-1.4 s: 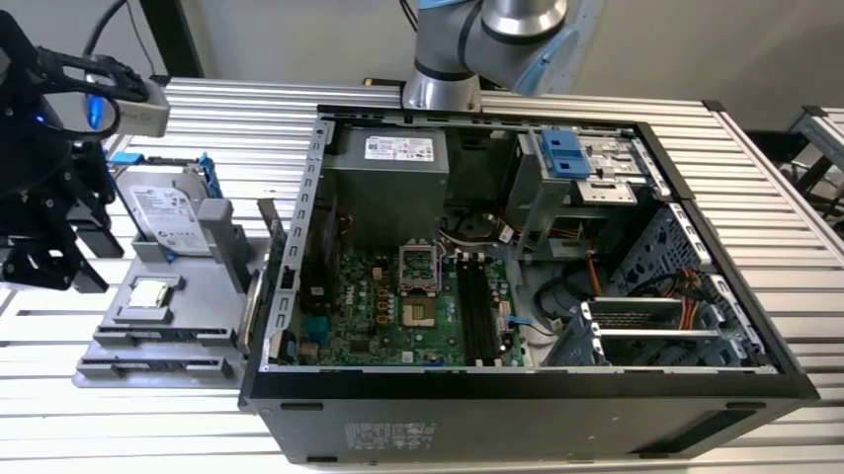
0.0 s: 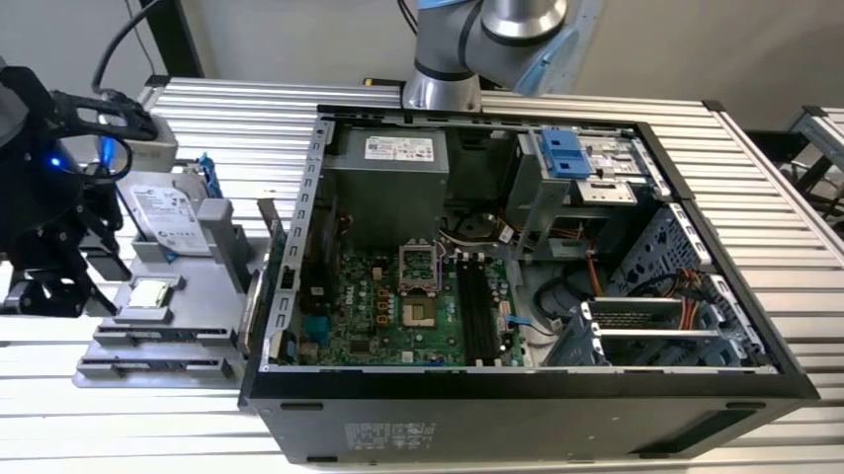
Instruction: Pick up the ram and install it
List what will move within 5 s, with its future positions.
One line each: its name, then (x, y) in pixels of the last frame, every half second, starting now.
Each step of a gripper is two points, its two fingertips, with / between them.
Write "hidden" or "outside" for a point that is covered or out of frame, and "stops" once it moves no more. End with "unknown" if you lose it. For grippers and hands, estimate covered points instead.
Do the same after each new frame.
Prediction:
gripper: (123, 247)/(85, 334) (125, 253)/(88, 339) (126, 258)/(90, 344) (129, 262)/(94, 348) (132, 268)/(98, 353) (135, 276)/(102, 361) (138, 283)/(106, 368) (141, 290)/(109, 374) (145, 295)/(112, 379) (147, 300)/(115, 384) (150, 304)/(118, 387)

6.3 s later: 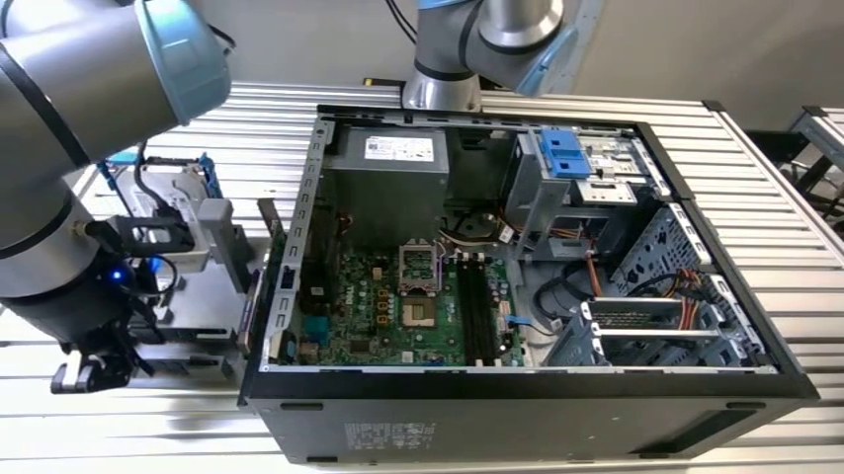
RAM stick: (154, 365) (154, 365) (154, 365) (154, 365) (154, 365) (154, 364) (154, 361) (154, 361) (151, 358) (142, 350) (136, 344)
gripper: (158, 316)/(129, 397) (161, 319)/(132, 399) (161, 319)/(132, 400) (162, 320)/(133, 400) (162, 320)/(134, 400) (154, 362)/(154, 362) (154, 362)/(154, 362) (154, 361)/(154, 361) (152, 359)/(152, 359) (144, 350)/(144, 350) (136, 342)/(136, 342)

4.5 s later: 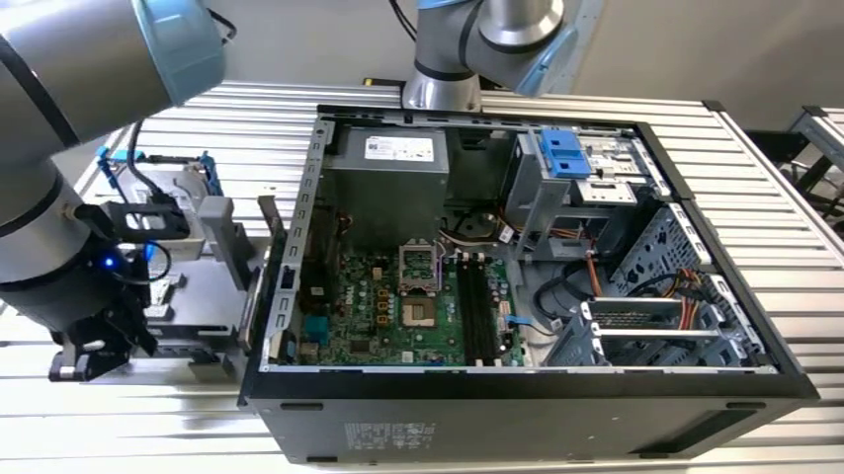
RAM stick: (142, 350) (136, 344) (129, 338) (124, 333) (118, 327) (112, 317) (106, 309) (100, 299) (93, 286) (86, 273) (79, 260)
gripper: (144, 350)/(144, 350) (136, 342)/(136, 342) (132, 337)/(132, 337) (127, 331)/(127, 331) (119, 323)/(119, 323) (112, 315)/(112, 315) (105, 307)/(105, 307) (91, 291)/(91, 291) (70, 268)/(70, 268) (60, 256)/(60, 256) (50, 246)/(50, 246)

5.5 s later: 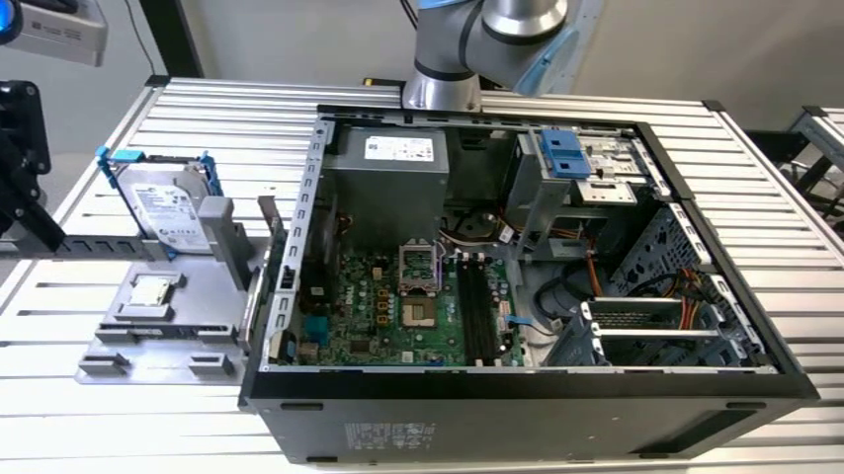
RAM stick: (72, 248) (76, 248) (83, 247) (95, 246) (114, 246) (135, 246) (157, 247) (180, 247) (197, 249) (201, 249) (210, 248)
gripper: (47, 242)/(47, 242) (48, 241)/(48, 241) (63, 241)/(63, 241) (86, 241)/(86, 241) (109, 241)/(109, 241) (133, 242)/(133, 242) (157, 242)/(157, 242) (181, 242)/(181, 242) (201, 242)/(201, 242) (204, 242)/(204, 242) (212, 242)/(212, 242)

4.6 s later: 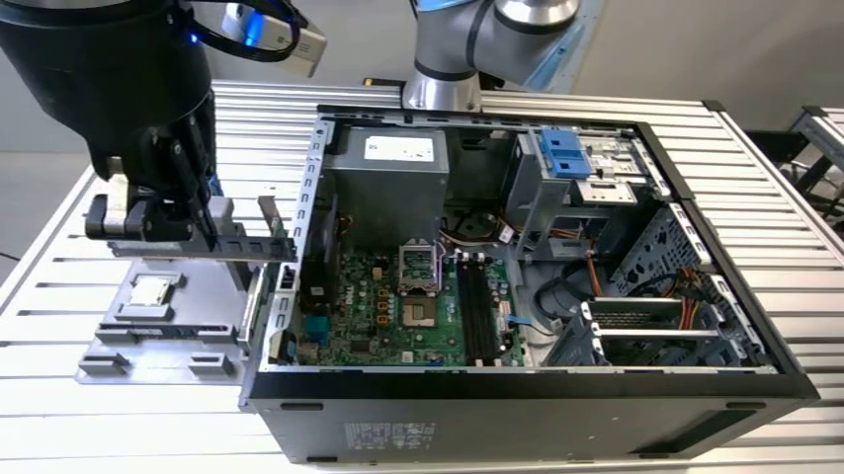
RAM stick: (202, 249) (213, 248) (223, 248) (234, 248) (245, 248) (246, 248) (248, 248) (254, 248) (255, 248) (259, 248) (263, 248)
gripper: (204, 242)/(204, 242) (215, 242)/(215, 242) (230, 242)/(230, 242) (243, 242)/(243, 242) (253, 243)/(253, 243) (254, 243)/(254, 243) (254, 243)/(254, 243) (261, 243)/(261, 243) (262, 243)/(262, 243) stops

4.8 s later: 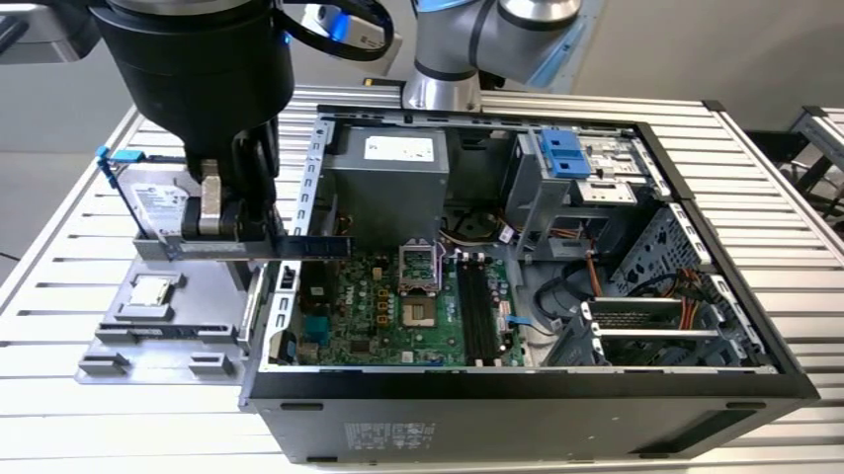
RAM stick: (261, 248) (266, 248) (273, 248) (283, 248) (302, 248) (320, 248) (338, 248) (362, 248) (384, 248) (403, 245) (414, 244)
gripper: (267, 243)/(267, 243) (271, 243)/(271, 243) (278, 243)/(278, 243) (291, 243)/(291, 243) (309, 243)/(309, 243) (330, 243)/(330, 243) (348, 243)/(348, 243) (369, 243)/(369, 243) (390, 243)/(390, 243) (409, 241)/(409, 241) (426, 239)/(426, 239)

